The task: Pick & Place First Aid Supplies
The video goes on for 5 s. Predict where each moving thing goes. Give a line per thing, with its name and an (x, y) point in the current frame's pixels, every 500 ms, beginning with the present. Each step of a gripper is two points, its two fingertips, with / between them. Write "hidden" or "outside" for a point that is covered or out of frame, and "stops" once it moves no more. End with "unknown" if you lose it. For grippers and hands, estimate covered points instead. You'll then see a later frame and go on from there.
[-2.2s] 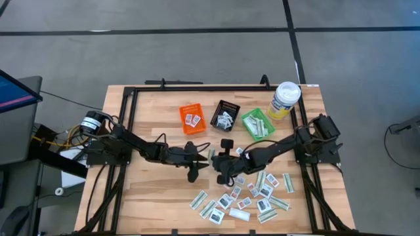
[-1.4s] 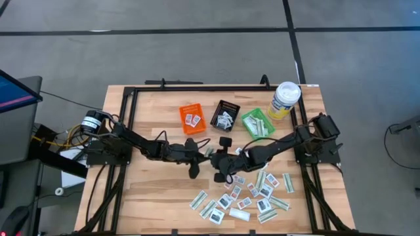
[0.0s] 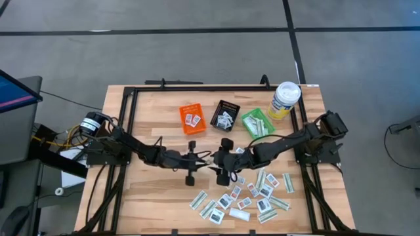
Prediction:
green-and-white wrapped bandage: (210, 161) (210, 162) (211, 163) (210, 163) (210, 164) (213, 164) hidden hidden hidden hidden (256, 127)
robot's left gripper: (211, 164)/(211, 165) (211, 164)/(211, 164) (212, 164)/(212, 164) (211, 165)/(211, 165) (211, 164)/(211, 165) (208, 169)/(208, 170) (208, 168)/(208, 170) (208, 168)/(208, 170) (209, 168)/(209, 170) (209, 168)/(209, 170) (208, 173)/(208, 176)
robot's right gripper: (209, 166)/(210, 156) (207, 164)/(207, 159) (208, 161)/(208, 161) (211, 161)/(211, 161) (212, 161)/(212, 161) (212, 161)/(212, 161) (235, 141)/(235, 141) (260, 126)/(260, 126) (263, 123)/(263, 123) (261, 124)/(264, 122) (249, 130)/(251, 125)

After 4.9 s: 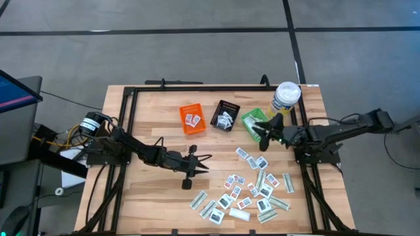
green-and-white wrapped bandage: (198, 200) (198, 200) (198, 200) (199, 199) (201, 195) (207, 174) (211, 154) (214, 149) (217, 149) hidden hidden
robot's left gripper: (209, 170)/(208, 173) (198, 188)/(196, 194) (201, 187)/(199, 193) (204, 190)/(202, 196) (203, 191)/(203, 191) (208, 177)/(208, 177) (211, 148)/(211, 148) (212, 144)/(212, 144) (217, 145)/(217, 145) stops
robot's right gripper: (252, 127)/(255, 123) (238, 142)/(241, 134) (225, 147)/(228, 136) (224, 146)/(227, 135) (224, 146)/(227, 136) (223, 154)/(225, 143) (222, 152)/(224, 142) (220, 153)/(222, 143) (215, 153)/(216, 143) (212, 152)/(213, 148) (217, 150)/(217, 150)

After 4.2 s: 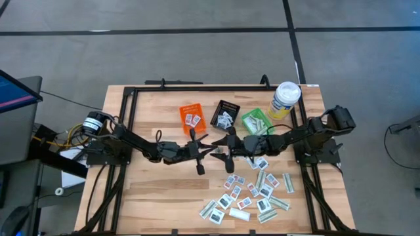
green-and-white wrapped bandage: (219, 149) hidden hidden hidden hidden hidden hidden (257, 125) stops
green-and-white wrapped bandage: (208, 209) (208, 209) (208, 209) (208, 209) (208, 209) (208, 209) (208, 209) (209, 209) (210, 208) (213, 196) (214, 171)
robot's left gripper: (218, 147)/(218, 147) (217, 146)/(217, 146) (217, 146)/(217, 146) (217, 157)/(217, 157) (216, 163)/(216, 163) (215, 163)/(215, 163) (209, 186)/(209, 187) (204, 208)/(200, 214) (205, 210)/(202, 214) (207, 204)/(207, 204) (212, 170)/(212, 170)
robot's right gripper: (210, 155)/(211, 145) (215, 149)/(216, 149) (221, 151)/(221, 151) (238, 132)/(238, 132) (256, 122)/(256, 122) (251, 128)/(254, 125) (233, 159)/(233, 153) (224, 173)/(224, 163) (222, 174)/(221, 163) (222, 174)/(222, 163) (217, 165)/(218, 157)

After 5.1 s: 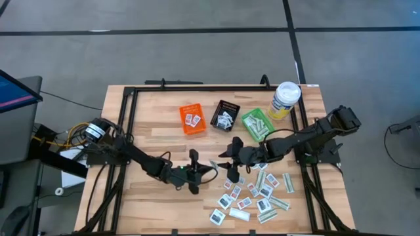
robot's left gripper: (212, 168)/(212, 168) (211, 166)/(211, 166) (214, 164)/(214, 165) (214, 165)/(214, 166) (214, 161)/(215, 167) (218, 155)/(219, 163) (220, 160)/(220, 166) (220, 161)/(220, 161) (219, 163)/(219, 163) (218, 163)/(218, 163) (217, 165)/(217, 167)
robot's right gripper: (217, 165)/(219, 157) (219, 165)/(220, 158) (213, 160)/(215, 154) (210, 161)/(210, 161) (212, 161)/(212, 161) (210, 161)/(210, 161) (211, 160)/(211, 160) stops

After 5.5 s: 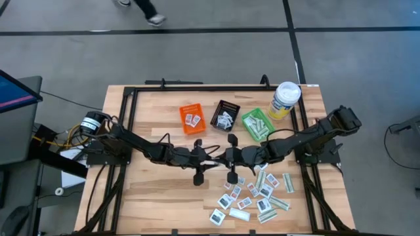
green-and-white wrapped bandage: (215, 159) (217, 159) (215, 157) (214, 157) (214, 157) (216, 157) (232, 156) hidden hidden hidden (254, 122)
robot's right gripper: (213, 160)/(213, 160) (213, 160)/(213, 160) (211, 157)/(211, 157) (211, 157)/(211, 157) (210, 156)/(210, 156) (213, 155)/(213, 155) (229, 155)/(229, 155) (252, 127)/(252, 127) (252, 122)/(252, 122) (249, 122)/(252, 117) (248, 135)/(251, 129)

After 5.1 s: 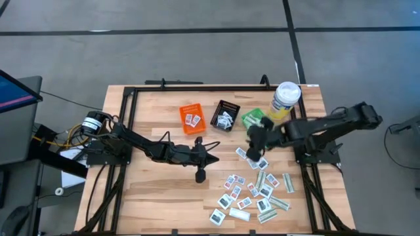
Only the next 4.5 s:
small red-and-white packet: (242, 153) hidden hidden hidden (192, 122) stops
robot's left gripper: (219, 160)/(219, 160) (219, 161)/(219, 162) (218, 161)/(219, 162) (214, 163)/(214, 163) (207, 162)/(207, 162) (206, 162)/(206, 162) (213, 177)/(213, 178) (227, 184)/(225, 189) (229, 181)/(227, 187) (226, 181)/(226, 182)
robot's right gripper: (246, 140)/(248, 135) (239, 155)/(242, 151) (240, 155)/(241, 154) (218, 146)/(218, 146) (192, 120)/(192, 119) (193, 123)/(195, 118) (223, 144)/(224, 138) (240, 166)/(241, 160) (241, 171)/(241, 165) (241, 171)/(241, 165)

